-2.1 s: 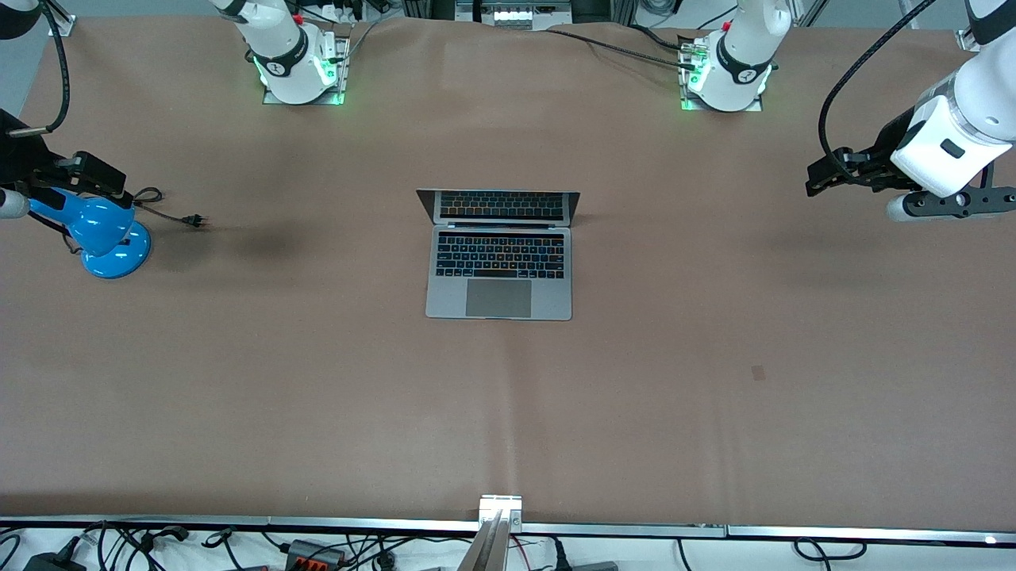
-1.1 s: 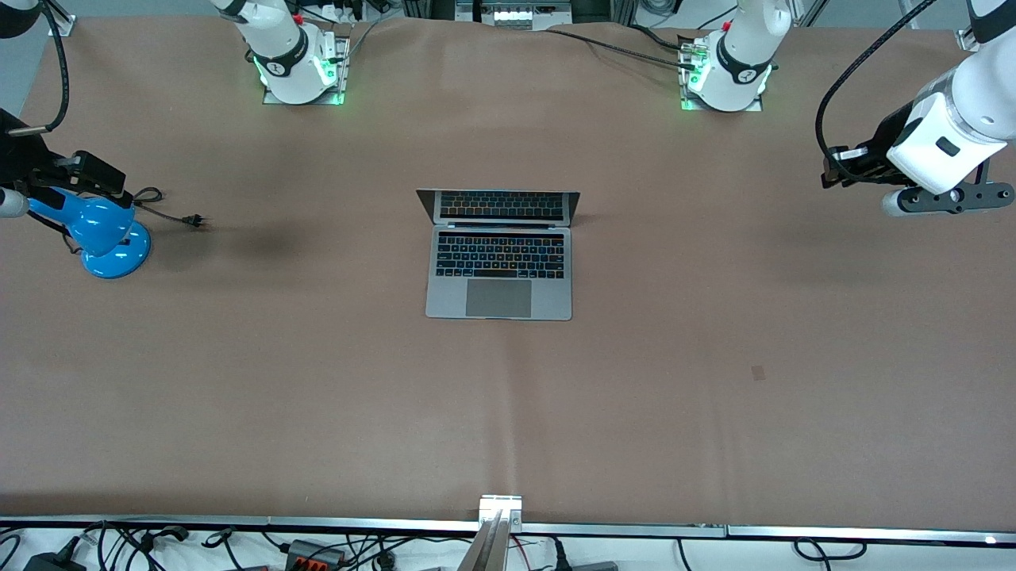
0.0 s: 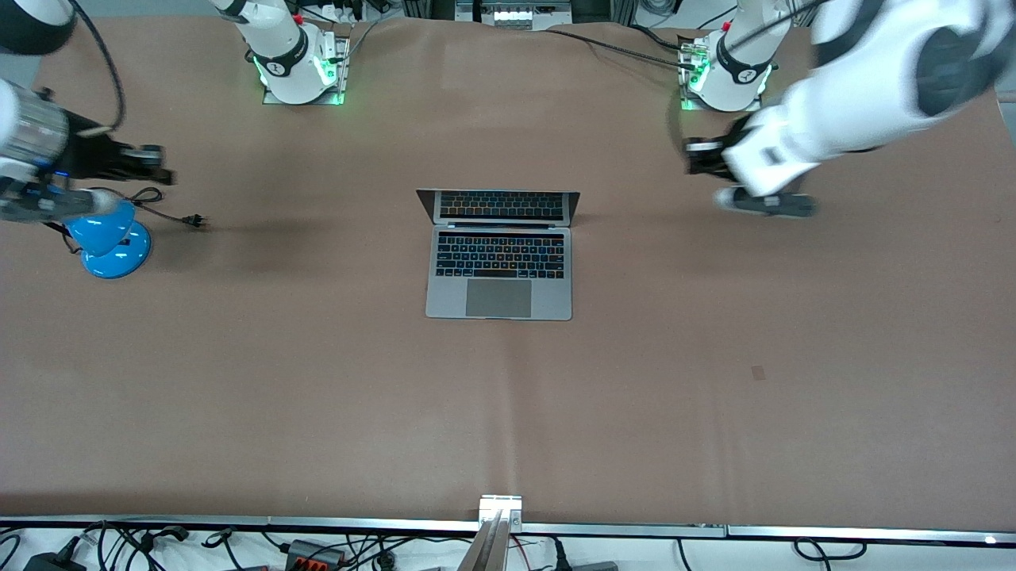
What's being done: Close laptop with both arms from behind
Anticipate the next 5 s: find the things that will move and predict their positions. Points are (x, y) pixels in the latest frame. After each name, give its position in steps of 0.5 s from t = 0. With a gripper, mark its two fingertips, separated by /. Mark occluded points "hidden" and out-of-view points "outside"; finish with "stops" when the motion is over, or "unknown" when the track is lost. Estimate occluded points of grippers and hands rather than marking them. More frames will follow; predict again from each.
robot's left gripper: (690, 169)/(691, 169) (593, 176)/(594, 176) (571, 179)/(571, 179) (565, 180)/(566, 180) (558, 189)/(559, 189) (556, 203)/(556, 204) (552, 228)/(552, 228) (544, 255)/(544, 255) (537, 269)/(538, 269) stops
robot's right gripper: (167, 180)/(168, 180) (302, 172)/(303, 172) (406, 162)/(407, 162) (440, 174)/(441, 174) (436, 190)/(437, 190) (436, 217)/(436, 217) (440, 255)/(440, 255) (435, 285)/(436, 285) (436, 290)/(436, 290) stops

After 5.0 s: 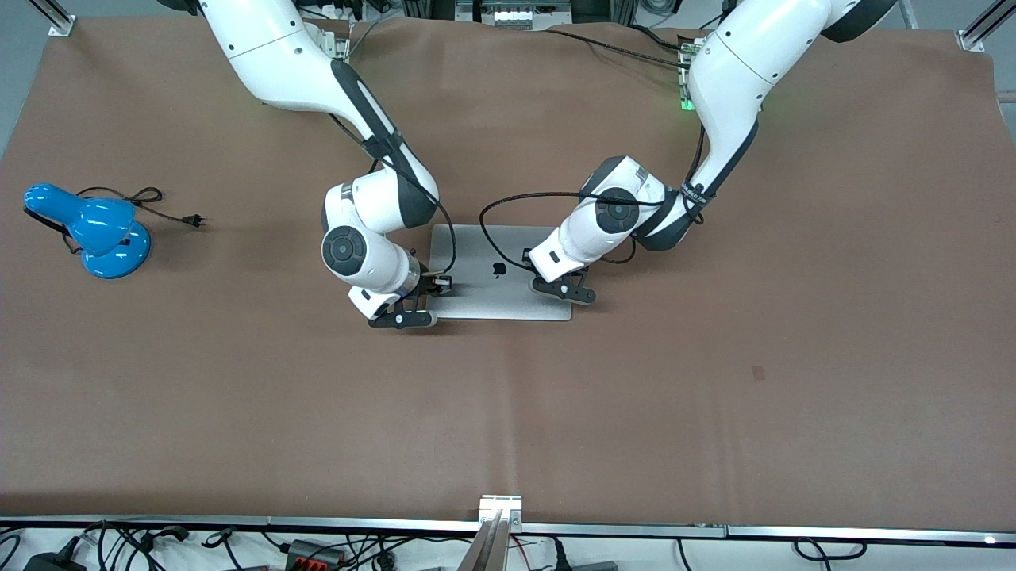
robot's left gripper: (537, 274)/(537, 274) (544, 270)/(545, 270) (585, 239)/(585, 239) (646, 221)/(646, 221) (736, 208)/(737, 207) (779, 213)/(801, 209) (786, 212)/(845, 205) (818, 215)/(879, 211) (821, 216)/(882, 211) stops
robot's right gripper: (435, 293)/(436, 293) (415, 299)/(415, 299) (336, 298)/(340, 298) (213, 271)/(255, 275) (126, 265)/(186, 271) (108, 270)/(167, 276) (34, 262)/(97, 267) (57, 235)/(122, 238) (68, 223)/(131, 226) stops

